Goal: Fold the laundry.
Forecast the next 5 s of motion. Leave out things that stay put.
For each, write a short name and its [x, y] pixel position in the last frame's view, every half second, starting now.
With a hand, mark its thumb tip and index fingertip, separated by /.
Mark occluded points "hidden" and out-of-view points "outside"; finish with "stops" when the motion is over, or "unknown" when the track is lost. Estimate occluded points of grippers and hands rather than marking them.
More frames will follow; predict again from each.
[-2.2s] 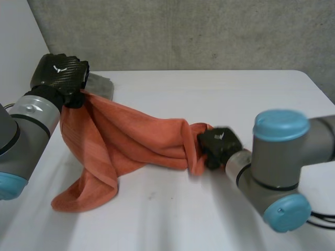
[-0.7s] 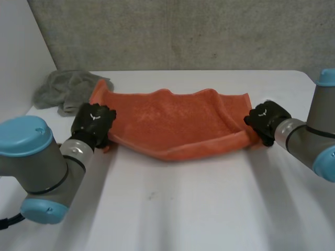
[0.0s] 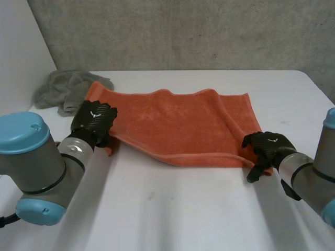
orange towel: [177, 127] [176, 125] [175, 123] [172, 129] [172, 128] [173, 129] [175, 139] [174, 134] [173, 136] [172, 136] [171, 133]
left robot hand: [106, 142]/[111, 130] [100, 145]/[104, 127] [92, 149]/[94, 124] [106, 169]/[108, 146] [110, 164]/[113, 146] [98, 144]/[101, 134] [88, 123]/[94, 114] [88, 95]/[94, 84] [88, 91]/[93, 78] [86, 101]/[90, 89] [82, 108]/[87, 96]
right robot hand: [251, 179]/[244, 145] [271, 161]/[265, 139] [293, 144]/[286, 131] [291, 146]/[285, 133] [292, 145]/[286, 133] [284, 144]/[276, 126] [259, 148]/[248, 115] [218, 173]/[212, 130] [226, 181]/[218, 143] [255, 174]/[243, 144] [277, 148]/[267, 123]

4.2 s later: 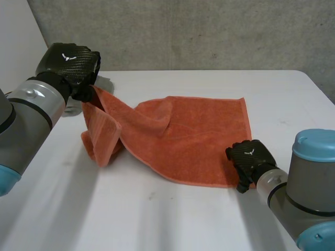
orange towel: [173, 139] [172, 135] [171, 132] [170, 128] [181, 68] [181, 76] [181, 117] [182, 136] [180, 146] [178, 156] [181, 154]
left robot hand: [88, 97]/[93, 84] [84, 104]/[89, 92] [81, 111]/[85, 100] [77, 118]/[82, 107] [65, 40]/[70, 31] [79, 76]/[85, 64] [84, 145]/[93, 128] [71, 169]/[83, 149] [57, 182]/[73, 160] [43, 194]/[62, 170] [73, 152]/[85, 136]
right robot hand: [241, 189]/[229, 157] [264, 163]/[253, 136] [286, 137]/[276, 115] [309, 111]/[299, 94] outside [274, 117]/[265, 99] [285, 138]/[276, 120] [298, 162]/[285, 142] [308, 176]/[289, 156] [318, 191]/[293, 169] [305, 164]/[287, 145]

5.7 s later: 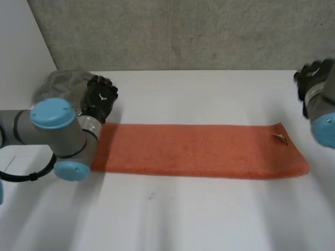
orange towel: [187, 150] [187, 150] [204, 153] [210, 157] [180, 156] [176, 155] [168, 155] [166, 159] [164, 160] [161, 159] [158, 159]
left robot hand: [102, 120]/[115, 94] [99, 140]/[112, 101] [102, 148]/[113, 105] [99, 145]/[109, 101] [108, 148]/[119, 103] [117, 146]/[129, 99] [114, 135]/[122, 84] [138, 163]/[143, 120] [148, 171]/[156, 128] [152, 153]/[169, 101] [155, 138]/[179, 81]
right robot hand: [306, 115]/[297, 77] [302, 162]/[288, 130] [296, 176]/[285, 159] outside [182, 178]/[165, 158] [212, 172]/[199, 152] [177, 154]/[158, 119] [189, 166]/[172, 124] [190, 181]/[177, 144] [189, 183]/[180, 147] [187, 182]/[181, 148]

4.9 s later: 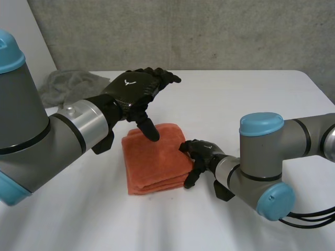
orange towel: [159, 159] [158, 158] [169, 146] [293, 113] [311, 119] [315, 120] [315, 120] [315, 120] [315, 120] [315, 120] hidden
gray towel: [74, 92] [74, 92] [74, 92] [74, 92] [74, 92] [74, 92] [74, 92] [74, 92] [81, 96] [132, 141] [162, 148]
left robot hand: [155, 138]/[180, 81] [155, 139]/[178, 83] [154, 140]/[177, 84] [154, 144]/[177, 90] [155, 148]/[177, 95] [141, 116]/[158, 60] [72, 103]/[83, 62] [62, 109]/[70, 92] [86, 101]/[97, 88] [127, 134]/[151, 92] [125, 144]/[149, 98]
right robot hand: [188, 185]/[182, 149] [181, 172]/[177, 143] [201, 131]/[194, 115] [323, 104]/[327, 89] outside outside [200, 165]/[174, 122] [221, 182]/[194, 137] [235, 179]/[209, 133] [253, 163]/[233, 117] [264, 146]/[245, 106]

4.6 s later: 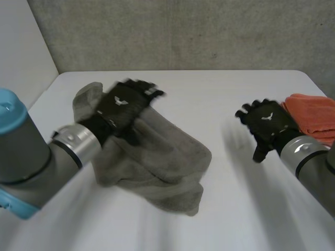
gray towel: [144, 152] [166, 147] [189, 142] [207, 137] [205, 134] [204, 132] [200, 133] [193, 129] [181, 121] [173, 119] [175, 127]
left robot hand: [136, 143]/[163, 94] [122, 144]/[146, 99] [108, 145]/[129, 104] [99, 147]/[118, 110] [111, 150]/[130, 118] [124, 154]/[142, 125] [144, 158]/[155, 124] [112, 125]/[118, 108] [106, 91]/[110, 78] [108, 88]/[113, 74] [108, 126]/[115, 111]
right robot hand: [258, 159]/[238, 114] [266, 143]/[247, 104] [274, 128]/[256, 94] [278, 118]/[261, 90] [261, 134]/[247, 109] [245, 150]/[233, 128] [217, 115]/[205, 95] [242, 105]/[228, 85] [234, 85]/[227, 68] [225, 90]/[220, 69] [231, 138]/[221, 104]

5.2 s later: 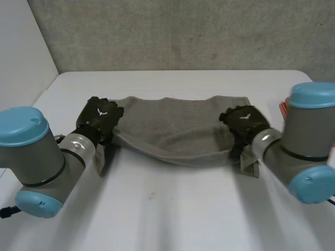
gray towel: [175, 131] [178, 132] [178, 132] [178, 132] [175, 132] [175, 136] [175, 139] [175, 139] [178, 138] [182, 141] [187, 150]
left robot hand: [108, 141]/[116, 127] [99, 136]/[106, 122] [97, 135]/[104, 121] [97, 135]/[104, 121] [100, 147]/[109, 125] [96, 170]/[103, 139] [95, 180]/[100, 153] [97, 178]/[102, 159] [80, 168]/[88, 153] [72, 156]/[82, 142] [91, 141]/[98, 129]
right robot hand: [234, 157]/[222, 118] [254, 179]/[242, 148] [251, 180]/[241, 153] [242, 175]/[234, 151] [250, 157]/[241, 139] [270, 149]/[260, 134] [280, 152]/[269, 137] [279, 153]/[268, 138] [291, 148]/[277, 133] [297, 142]/[282, 128] [283, 140]/[269, 126]

